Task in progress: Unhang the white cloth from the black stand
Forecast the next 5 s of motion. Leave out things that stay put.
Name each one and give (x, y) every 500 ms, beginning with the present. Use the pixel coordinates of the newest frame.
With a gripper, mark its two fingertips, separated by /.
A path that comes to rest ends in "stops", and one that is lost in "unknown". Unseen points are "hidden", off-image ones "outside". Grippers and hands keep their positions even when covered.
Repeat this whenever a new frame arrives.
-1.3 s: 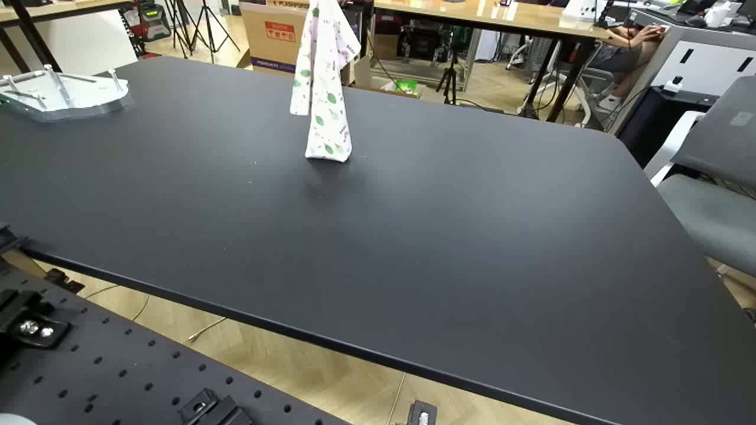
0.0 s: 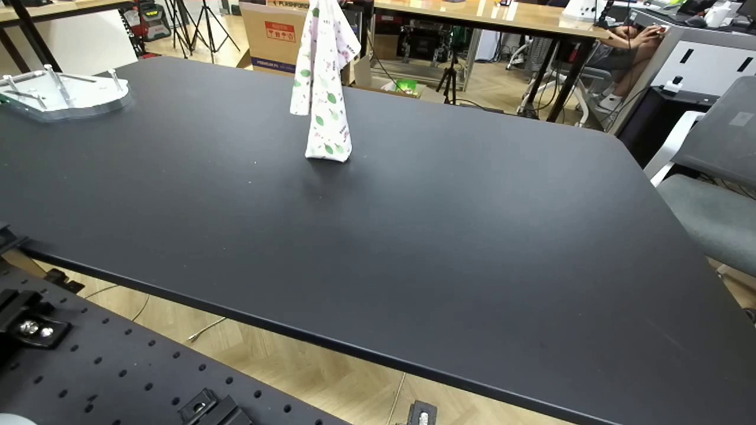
gripper: outside outside outside outside (360, 4)/(300, 11) (358, 24)/(304, 28) (340, 28)/(313, 29) (331, 26)/(312, 26) (332, 24)/(300, 24) (321, 13)/(306, 13) (319, 20)/(310, 20)

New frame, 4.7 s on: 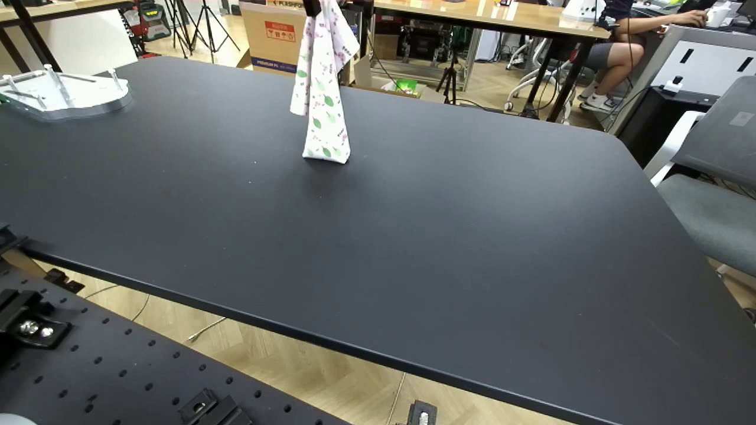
white leaf-patterned cloth: (324, 78) (324, 78) (325, 79) (327, 79) (328, 80) (326, 81) (286, 87) (245, 106) (261, 124) (273, 133) (280, 138)
gripper: (317, 15)/(315, 15) (325, 21)/(302, 21) (350, 5)/(298, 8) (359, 22)/(313, 24) (342, 32)/(325, 33) (328, 35)/(327, 35) (269, 35)/(268, 35) (238, 50)/(237, 50) (275, 98)/(271, 99) (281, 115)/(251, 120) (241, 101)/(187, 101)

